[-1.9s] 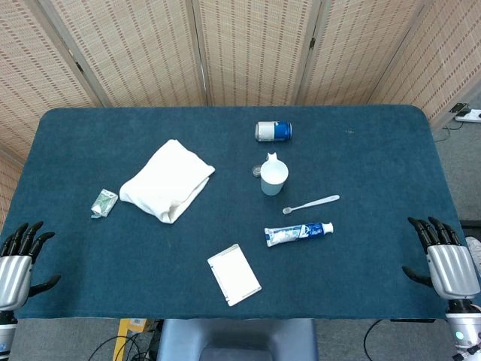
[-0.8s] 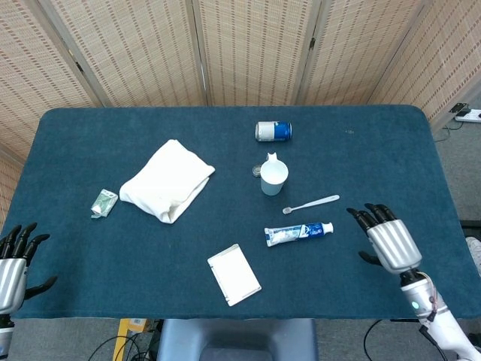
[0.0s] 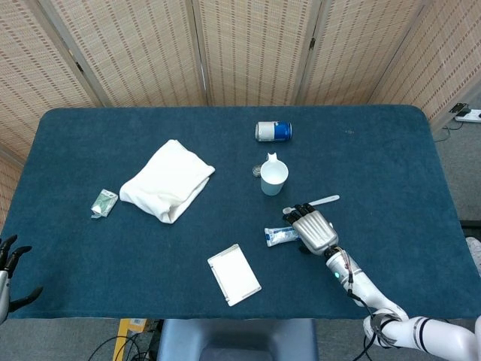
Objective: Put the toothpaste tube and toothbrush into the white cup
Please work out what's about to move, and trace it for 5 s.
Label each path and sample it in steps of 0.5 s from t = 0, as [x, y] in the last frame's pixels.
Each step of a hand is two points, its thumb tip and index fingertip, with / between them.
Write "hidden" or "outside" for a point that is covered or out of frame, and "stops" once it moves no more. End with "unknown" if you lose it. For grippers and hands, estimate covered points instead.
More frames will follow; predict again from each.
blue and white toothpaste tube: [298, 233] [298, 233] [300, 233] [293, 218] [280, 184] [262, 157] [258, 150] [256, 153] [262, 158] [267, 163] [268, 167]
left robot hand: [42, 288]/[31, 247] [38, 291]/[26, 251] [38, 292]/[26, 251] [39, 291]/[28, 251] [42, 290]/[32, 250] [41, 294]/[31, 254] [41, 296]/[30, 256] [40, 297]/[29, 258] [43, 297]/[32, 257] stops
right robot hand: [300, 249]/[283, 217] [295, 244]/[282, 220] [295, 242]/[284, 221] [288, 225]/[282, 206] [275, 189]/[276, 171] [256, 160]/[260, 142] [253, 151]/[256, 135] [251, 153]/[256, 137] [258, 159]/[264, 144] [265, 165]/[271, 149] [267, 170]/[274, 145]

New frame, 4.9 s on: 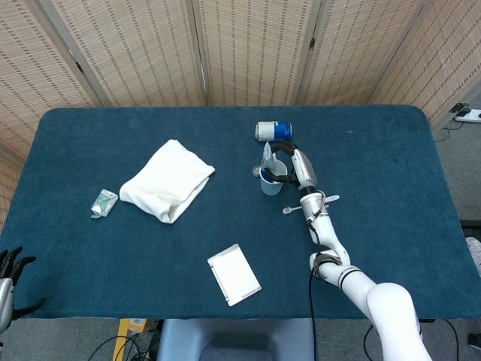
white toothbrush: [311, 204] [311, 204] [311, 204] [311, 204] [311, 204] [311, 204] [311, 204] [311, 204] [309, 202] [303, 188] [295, 167]
right robot hand: [265, 170]/[271, 150] [273, 168]/[287, 125] [302, 172]/[305, 134] [322, 193]/[316, 168] [324, 208]/[316, 192] [316, 209]/[310, 197] [312, 208]/[306, 199] [311, 208]/[306, 199] [309, 206]/[305, 198] [299, 191]/[299, 183] [291, 168]/[293, 160]

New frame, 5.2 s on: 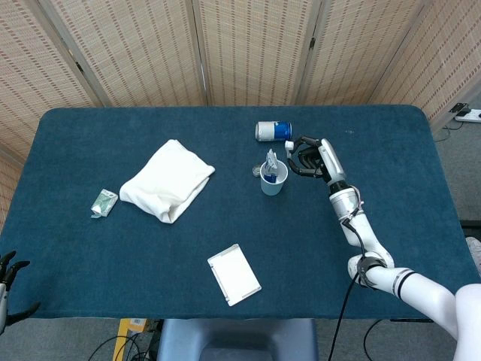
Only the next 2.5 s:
white toothbrush: [292, 159] [286, 153] [283, 155] [282, 164] stops
left robot hand: [40, 303]/[29, 262] [37, 305]/[26, 264] [37, 305]/[26, 263] [39, 301]/[29, 261] [46, 293]/[36, 252] [56, 285]/[48, 245]
right robot hand: [289, 160]/[291, 152] [285, 154]/[289, 147] [281, 159]/[285, 151] [284, 166]/[287, 146] [317, 176]/[316, 152] [374, 199]/[372, 178]

